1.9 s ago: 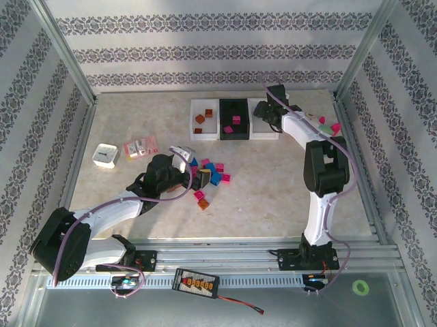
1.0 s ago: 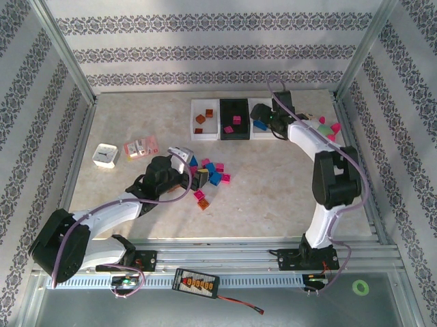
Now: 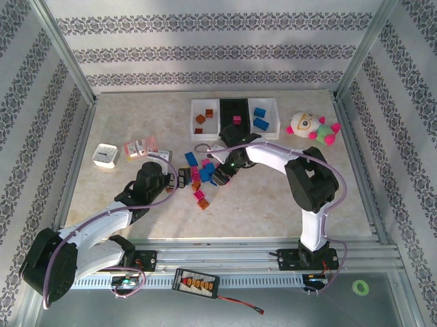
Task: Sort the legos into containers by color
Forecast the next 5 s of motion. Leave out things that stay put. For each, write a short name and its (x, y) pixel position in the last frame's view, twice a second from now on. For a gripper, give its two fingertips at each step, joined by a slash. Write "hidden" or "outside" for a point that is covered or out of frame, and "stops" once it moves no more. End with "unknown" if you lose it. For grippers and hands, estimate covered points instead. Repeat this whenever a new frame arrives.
pink lego brick: (225, 178) hidden hidden hidden hidden (240, 125) hidden (240, 123) (240, 123) hidden hidden
robot's left gripper: (164, 164)/(187, 168) (163, 165)/(186, 169) (164, 166)/(186, 170) (172, 166)/(193, 173) (182, 166)/(201, 177) (178, 164)/(199, 172) (186, 163)/(203, 180) (189, 165)/(204, 185) stops
robot's right gripper: (217, 180)/(226, 169) (222, 185)/(230, 175) (227, 188)/(233, 181) (233, 168)/(238, 165) (237, 119)/(242, 119) (229, 114)/(243, 114) (222, 143)/(238, 141) (218, 160)/(232, 160) (213, 164)/(226, 164) (219, 166)/(226, 166) (231, 134)/(237, 134)

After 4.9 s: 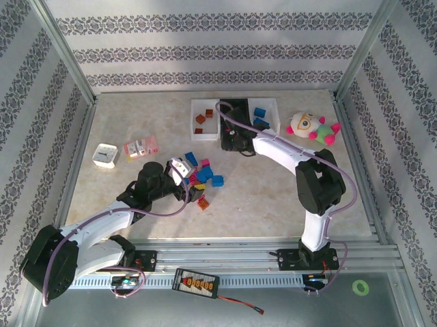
robot's left gripper: (189, 166)/(204, 185) (187, 165)/(203, 184) (176, 163)/(197, 173) (153, 167)/(177, 163) (155, 176)/(169, 167) (159, 173)/(163, 170) (183, 130)/(188, 128) (201, 115)/(206, 113) (192, 117)/(213, 113) (167, 129)/(192, 125) (151, 153)/(177, 148)
robot's right gripper: (227, 144)/(234, 144) (234, 117)/(241, 117) (230, 118)/(247, 117) (212, 151)/(231, 141) (206, 158)/(224, 144) (206, 158)/(224, 144) (220, 150)/(240, 138) (226, 149)/(247, 140) (225, 151)/(247, 144) (209, 181)/(231, 175) (210, 181)/(224, 178)

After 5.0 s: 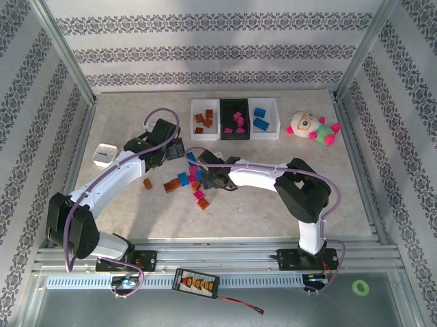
long blue lego brick: (191, 159) (191, 159) hidden hidden hidden hidden (191, 159) (192, 160) (195, 158) (200, 152) (205, 146)
robot's left gripper: (151, 153)/(177, 148) (158, 149)/(183, 145) (202, 153)/(221, 165) (218, 154)/(234, 172) (216, 152)/(232, 170) (192, 152)/(215, 161) (175, 150)/(196, 147) (181, 151)/(195, 147) (187, 157)/(194, 155) (187, 158)/(194, 155) (190, 150)/(196, 148)
robot's right gripper: (209, 181)/(224, 178) (218, 176)/(227, 175) (253, 138)/(263, 140) (267, 110)/(276, 113) (258, 112)/(272, 115) (249, 120)/(270, 119) (232, 159)/(253, 151) (233, 159)/(253, 152) (233, 159)/(254, 151) (234, 157)/(255, 150) (237, 155)/(257, 150)

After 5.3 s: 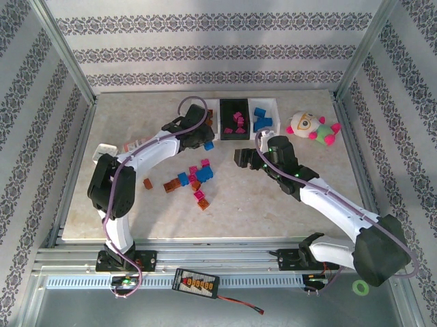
long blue lego brick: (208, 143) (243, 129) (259, 119) hidden (269, 124) stops
robot's left gripper: (203, 138)/(209, 135) (241, 118)/(247, 116) (252, 110)/(258, 108) (258, 100)/(263, 98) (249, 104)/(269, 102) (222, 112)/(244, 112) (172, 144)/(196, 140) (145, 161)/(166, 151) (145, 164)/(166, 154) (147, 164)/(169, 155) (153, 165)/(176, 162)
robot's right gripper: (237, 151)/(256, 150) (262, 147)/(280, 150) (269, 150)/(287, 154) (270, 152)/(288, 156) (269, 153)/(287, 157) (257, 161)/(275, 163) (218, 180)/(236, 173) (196, 205)/(209, 196) (197, 207)/(206, 200) (203, 203)/(209, 199) (206, 151)/(213, 150)

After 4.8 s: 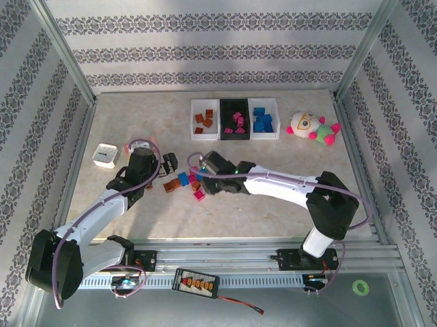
pink lego brick: (199, 195) (199, 195) (199, 195) (199, 195) (199, 195) hidden hidden hidden hidden (228, 128) hidden
robot's left gripper: (150, 164)/(172, 158) (158, 166)/(180, 166) (156, 165)/(179, 165) (149, 169)/(173, 165) (147, 172)/(170, 167) (147, 173)/(171, 167) (148, 173)/(171, 168) (165, 165)/(187, 167) (172, 165)/(194, 169) (163, 167)/(186, 167) (145, 183)/(168, 173)
robot's right gripper: (207, 184)/(214, 181) (201, 118)/(207, 117) (195, 113)/(206, 111) (201, 128)/(218, 124) (199, 190)/(215, 180) (194, 196)/(207, 189) (198, 197)/(205, 193) (219, 153)/(226, 152) (227, 118)/(232, 118) (222, 120)/(236, 120) (219, 129)/(237, 126)

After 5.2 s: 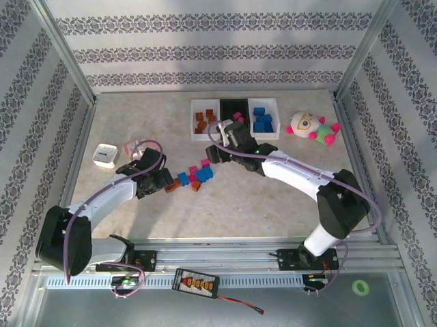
blue lego brick: (208, 172) (208, 172) (208, 172) (208, 172) (208, 172) (208, 172) (208, 172) (209, 170) (218, 157) (226, 144) (231, 136)
robot's left gripper: (147, 189)/(166, 180) (141, 187)/(158, 179) (145, 188)/(152, 185) (160, 155)/(164, 154) (195, 119)/(199, 119) (198, 118)/(212, 116) (176, 126)/(200, 123) (156, 165)/(179, 166) (157, 168)/(180, 173) (180, 165)/(200, 174) (190, 162)/(210, 174)
robot's right gripper: (211, 150)/(229, 144) (208, 157)/(226, 151) (208, 156)/(226, 150) (214, 149)/(232, 143) (225, 150)/(244, 145) (228, 149)/(248, 145) (211, 166)/(230, 161) (199, 166)/(215, 162) (203, 165)/(210, 163) (213, 142)/(220, 141) (228, 134)/(234, 133)

